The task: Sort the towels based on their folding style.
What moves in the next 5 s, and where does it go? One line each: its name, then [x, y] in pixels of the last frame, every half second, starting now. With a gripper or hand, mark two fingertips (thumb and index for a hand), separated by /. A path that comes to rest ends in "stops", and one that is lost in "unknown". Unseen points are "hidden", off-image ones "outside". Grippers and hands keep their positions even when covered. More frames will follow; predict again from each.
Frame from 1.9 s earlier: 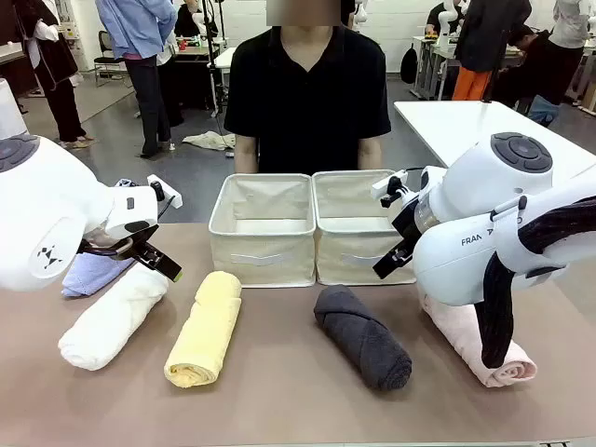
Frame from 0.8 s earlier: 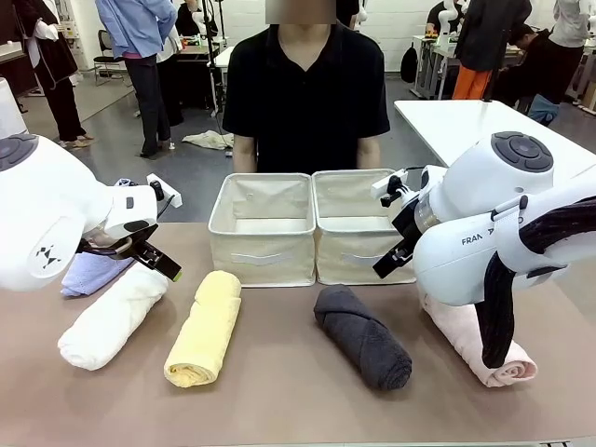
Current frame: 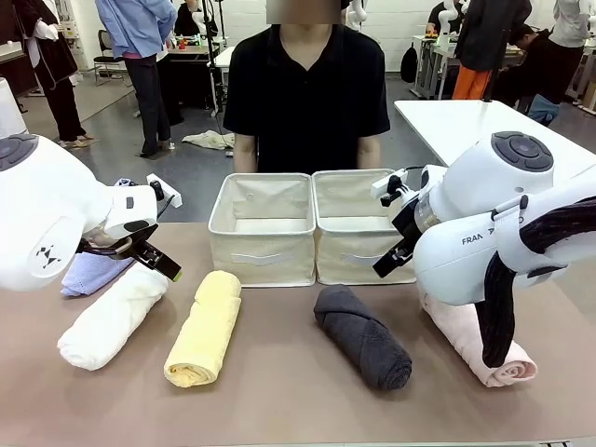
hand on the right: outside outside outside outside outside outside outside outside outside [333, 140]/[335, 149] [389, 141]/[395, 151]
robot's left gripper: [179, 276]/[148, 257] [157, 212]/[126, 187] [119, 140]/[83, 109] [121, 144]/[86, 113] [84, 153]/[84, 142] outside outside outside outside stops
robot's right gripper: [410, 252]/[379, 274] [428, 187]/[393, 213] [447, 134]/[406, 164] [447, 143]/[406, 172] [460, 144]/[453, 155] [564, 149]/outside outside outside outside stops

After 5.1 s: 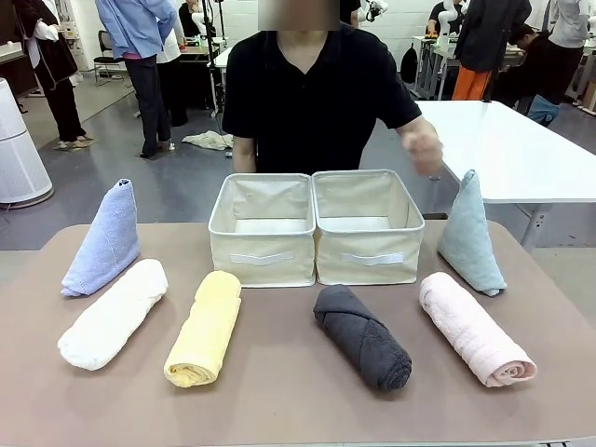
pink rolled towel: [476, 330] [476, 330] [478, 328] [481, 231] [359, 149] [354, 184] [357, 213] stops
blue triangle-folded towel: [105, 245] [105, 245] [105, 245] [105, 245] [105, 245] [105, 245] [105, 245] [105, 245] [104, 244] [61, 228] [1, 179]
hand on the right: [407, 142]/[415, 152] [447, 299]/[497, 312] [447, 316]/[498, 323] [446, 211]/[486, 223] [366, 139]/[359, 162] [352, 174]/[341, 193] [343, 204]/[339, 227] [332, 199]/[337, 228] [345, 158]/[350, 176] [350, 131]/[353, 138] [345, 130]/[346, 138]
robot's left gripper: outside outside outside [69, 190]/[52, 171] [109, 194]/[90, 175] [127, 204]/[108, 186] [133, 214]/[117, 198] [128, 209]/[126, 207] [126, 207]/[123, 202] [106, 198]/[103, 194] [9, 141]/[8, 139]

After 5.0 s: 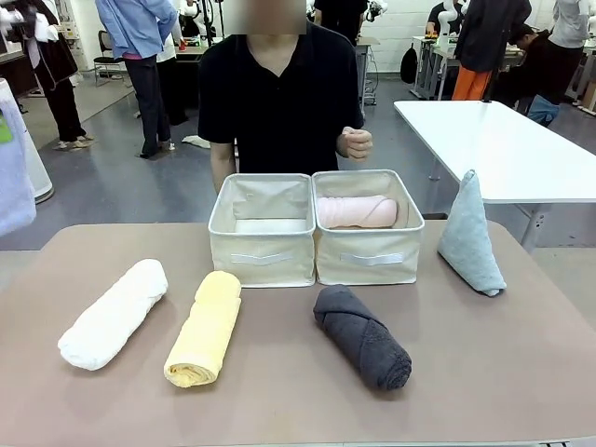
yellow rolled towel: [205, 330] [205, 330] [205, 330] [205, 330] [195, 322] [203, 213] [316, 141] [355, 188] [361, 209] [361, 224] [361, 226]
blue triangle-folded towel: [1, 179] [1, 173] [50, 171] [80, 192] [37, 211] [2, 215] [52, 173] [157, 158] [205, 157] [234, 162] [248, 166]
hand on the right: [345, 130]/[346, 138] [338, 123]/[338, 129] [289, 145]/[286, 157] [214, 253]/[212, 279] [195, 277]/[209, 316] [223, 190]/[219, 245] [322, 129]/[303, 154] [351, 172]/[338, 197] [355, 197]/[343, 218] [346, 210]/[349, 232] [330, 214]/[341, 234]
robot's left gripper: [9, 141]/[8, 139] outside [60, 113]/[61, 109] [140, 152]/[143, 148] outside outside [64, 126]/[69, 121] [185, 121]/[188, 117] [242, 123]/[245, 119] [256, 126]/[258, 122] [267, 129]/[270, 124]

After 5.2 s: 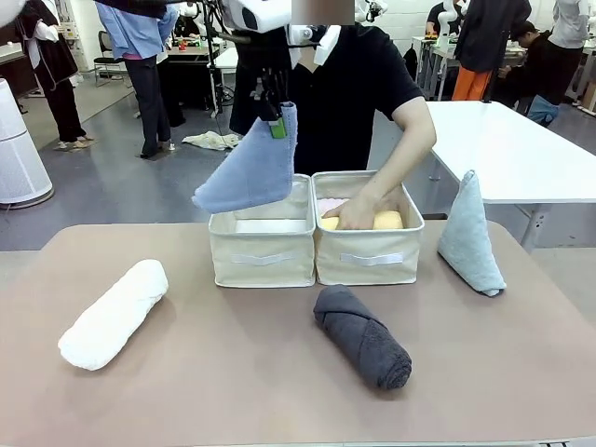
blue triangle-folded towel: [254, 168] [266, 187] [274, 208] [272, 217] [271, 226] [269, 236] stops
hand on the right: [323, 216]/[338, 235] [332, 224]/[352, 238] [335, 226]/[351, 238] [339, 227]/[356, 238] [343, 228]/[360, 238] [347, 228]/[365, 238] outside outside outside outside outside
robot's left gripper: [281, 135]/[283, 130] [295, 155]/[298, 151] [299, 177]/[302, 173] [291, 187]/[294, 184] [287, 209]/[290, 205] [286, 222]/[288, 219] [282, 233]/[288, 217] [280, 232]/[288, 211] [280, 230]/[288, 209] [280, 222]/[287, 201] [213, 130]/[220, 109]

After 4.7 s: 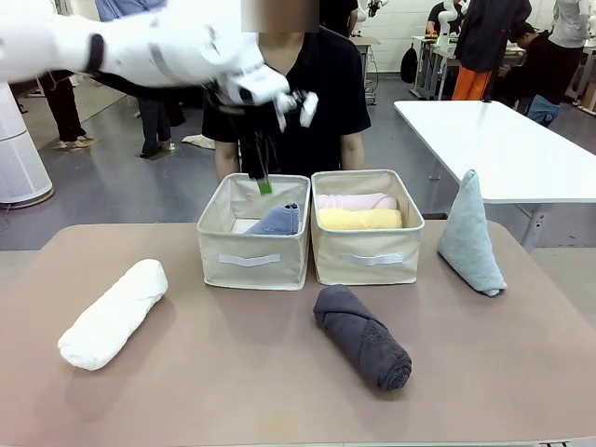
white rolled towel: [114, 315] [114, 315] [114, 315] [114, 315] [114, 315] [114, 315] [114, 316] [116, 294] [154, 195] [269, 133] [356, 149]
hand on the left: outside outside outside outside [286, 141]/[285, 153] [153, 219]/[137, 223] [136, 298]/[91, 296] [136, 286]/[87, 287] [175, 186]/[131, 189] [262, 114]/[256, 125] [355, 136]/[370, 144]
robot's left gripper: [270, 196]/[277, 175] [138, 95]/[145, 73] outside/[10, 80] outside/[9, 76] outside outside outside stops
robot's right gripper: outside outside outside outside outside outside outside outside [589, 106]/[583, 91] [555, 121]/[511, 124] [570, 136]/[526, 138]

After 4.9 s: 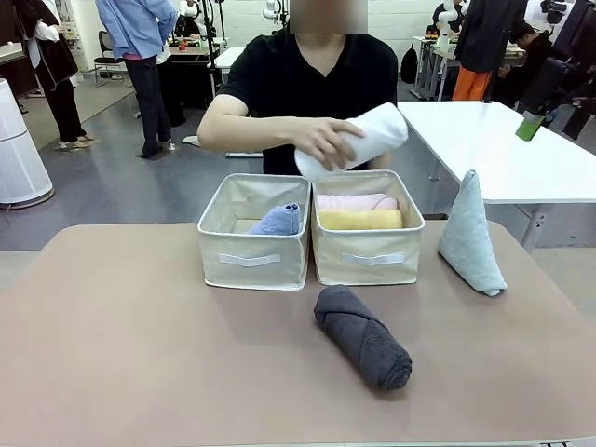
white rolled towel: [351, 142] [375, 180] [368, 216] [362, 244] stops
hand on the left: [349, 128]/[363, 135] [377, 169]/[397, 178] [369, 203]/[379, 215] [367, 230]/[367, 244] [383, 229]/[372, 244] [367, 229]/[356, 243] [365, 229]/[354, 243] [373, 229]/[359, 241] [340, 201]/[328, 210] [256, 141]/[254, 150] [233, 133]/[230, 142]
robot's right gripper: [569, 136]/[525, 138] outside outside [564, 134]/[523, 129] [520, 151]/[479, 145] [521, 148]/[481, 142] [506, 170]/[466, 168] [500, 180]/[460, 178] [502, 184]/[463, 183] [497, 192]/[458, 192] [481, 195]/[462, 195]

